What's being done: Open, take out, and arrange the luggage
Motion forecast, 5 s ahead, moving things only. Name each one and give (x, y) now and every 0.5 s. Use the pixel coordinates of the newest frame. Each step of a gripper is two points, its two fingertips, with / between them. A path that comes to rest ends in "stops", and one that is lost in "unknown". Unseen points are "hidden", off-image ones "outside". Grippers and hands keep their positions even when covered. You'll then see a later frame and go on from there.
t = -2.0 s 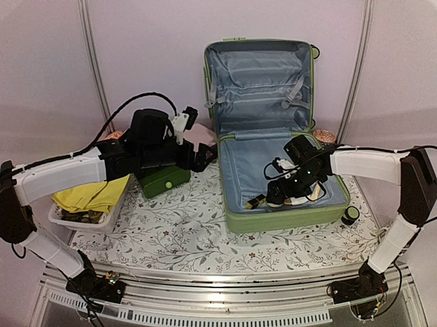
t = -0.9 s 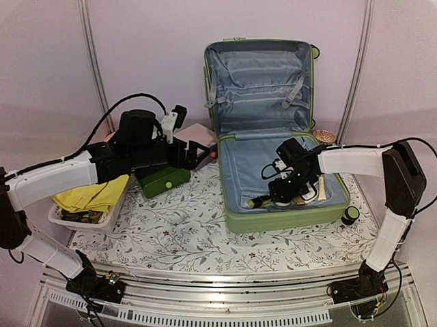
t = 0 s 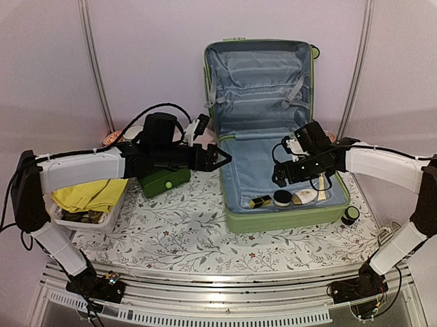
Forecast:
round black-lidded jar: (283, 198) (284, 198) (288, 195) (273, 171) (261, 169) (245, 166) (224, 162) (203, 157) (162, 159) (144, 160) (140, 158)
robot's left gripper: (214, 158)/(230, 159) (216, 155)/(232, 157) (214, 154)/(231, 157) (233, 155)/(246, 153) (248, 165)/(256, 157) (257, 171)/(261, 166) (254, 173)/(257, 170) (201, 160)/(204, 156) (159, 161)/(162, 158) (142, 162)/(145, 158) (137, 160)/(141, 155)
robot's right gripper: (274, 179)/(297, 174) (271, 200)/(293, 196) (279, 197)/(295, 194) (265, 172)/(279, 164) (249, 172)/(262, 159) (248, 175)/(261, 162) (242, 179)/(262, 158) (244, 179)/(263, 159) (266, 166)/(290, 155) (285, 156)/(310, 152) (286, 154)/(311, 150)

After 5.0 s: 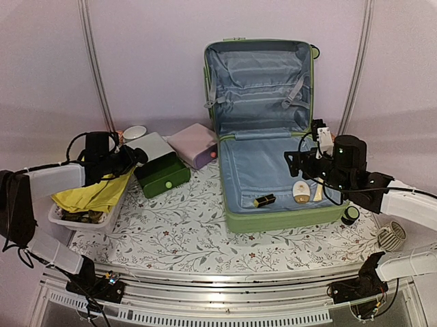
round black-lidded jar: (139, 157) (144, 160) (159, 156) (163, 165) (165, 171) stops
slim cream tube: (320, 186) (320, 186) (320, 186) (320, 186) (320, 186) (320, 186) (320, 186) (320, 186) (319, 186) (313, 171) (301, 155)
robot's left gripper: (137, 159)/(141, 155) (142, 162)/(146, 158) (158, 158)/(163, 154) (169, 172)/(173, 168) (160, 179)/(171, 171) (149, 167)/(168, 156) (142, 133)/(162, 122) (141, 130)/(160, 124) (142, 131)/(160, 127) (147, 132)/(164, 129) (191, 154)/(204, 152)
robot's right gripper: (285, 154)/(311, 150) (287, 152)/(313, 149) (289, 152)/(314, 149) (290, 152)/(315, 149) (290, 152)/(315, 149) (286, 150)/(312, 147) (304, 164)/(328, 168) (314, 170)/(328, 175) (314, 183)/(323, 187) (315, 180)/(320, 181) (295, 151)/(299, 152)

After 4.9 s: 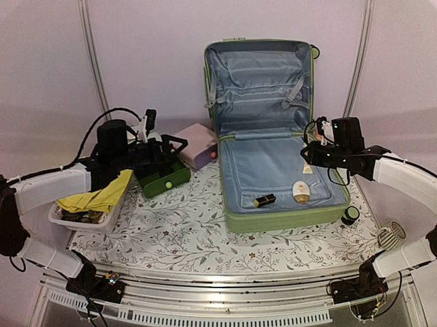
slim cream tube: (307, 155) (286, 156) (276, 161) (271, 167) (259, 169) (212, 154) (174, 149) (162, 154) (155, 160) hidden hidden
robot's left gripper: (173, 146)/(187, 143) (239, 150)/(247, 148) (263, 147)/(267, 146) (267, 152)/(269, 152) (260, 157)/(261, 157) (209, 136)/(211, 136) (167, 130)/(169, 130) (154, 138)/(157, 137) (154, 146)/(158, 146) (156, 159)/(171, 166) (150, 145)/(175, 154)
robot's right gripper: (301, 153)/(306, 154) (278, 155)/(281, 154) (269, 161)/(271, 160) (262, 168)/(265, 167) (259, 169)/(271, 161) (268, 164)/(285, 155) (271, 163)/(289, 153) (272, 162)/(290, 153) stops

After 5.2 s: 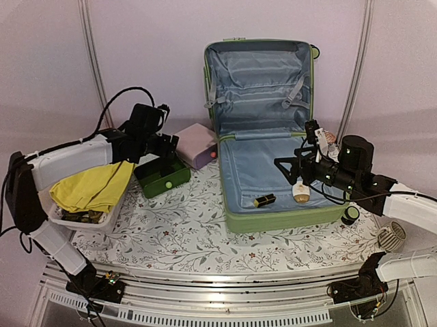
robot's left gripper: (149, 136)/(174, 144) (145, 123)/(172, 128) (144, 116)/(169, 121) (142, 112)/(166, 117) (143, 112)/(167, 116) (161, 116)/(181, 120) (162, 125)/(181, 128) (181, 135)/(197, 140) (196, 145)/(211, 150) (201, 147)/(217, 154) (198, 145)/(214, 152)
robot's right gripper: (275, 161)/(294, 152) (276, 162)/(296, 153) (275, 156)/(296, 154) (278, 153)/(300, 152) (278, 153)/(300, 152) (285, 154)/(308, 155) (284, 162)/(307, 162) (273, 176)/(294, 174) (268, 188)/(290, 185) (262, 202)/(281, 192) (261, 207)/(280, 196)

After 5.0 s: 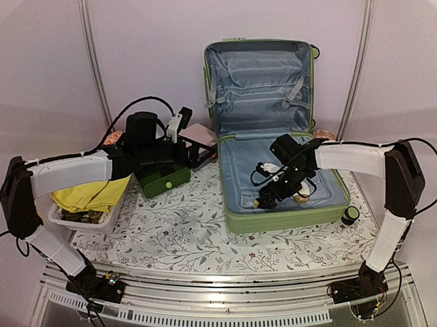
black and gold lipstick: (264, 202) (267, 189) (269, 183) stops
green drawer: (163, 175) (163, 175) (163, 175) (163, 175) (162, 175) (162, 174) (155, 165) (152, 162) stops
robot's left gripper: (198, 145)/(214, 152) (193, 144)/(211, 150) (179, 158)/(193, 159) (182, 184)/(193, 185) (186, 190)/(186, 190) (175, 180)/(175, 180) (163, 167)/(163, 167) (160, 162)/(160, 162) (179, 150)/(195, 155) (190, 147)/(208, 158) (165, 153)/(179, 162)
robot's right gripper: (261, 207)/(280, 196) (264, 199)/(285, 187) (271, 170)/(296, 162) stops

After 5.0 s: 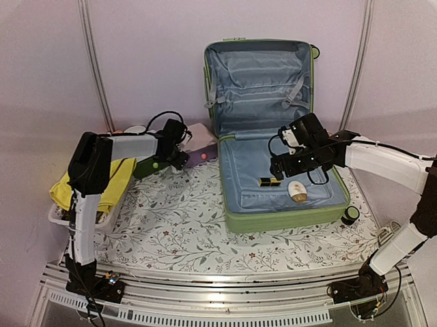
robot's left gripper: (168, 153)/(181, 162) (159, 150)/(172, 156) (176, 150)/(189, 152) (194, 157)/(202, 162) (194, 173)/(198, 182) (196, 161)/(199, 172) (197, 156)/(200, 168) (197, 154)/(201, 167) (197, 155)/(201, 166) stops

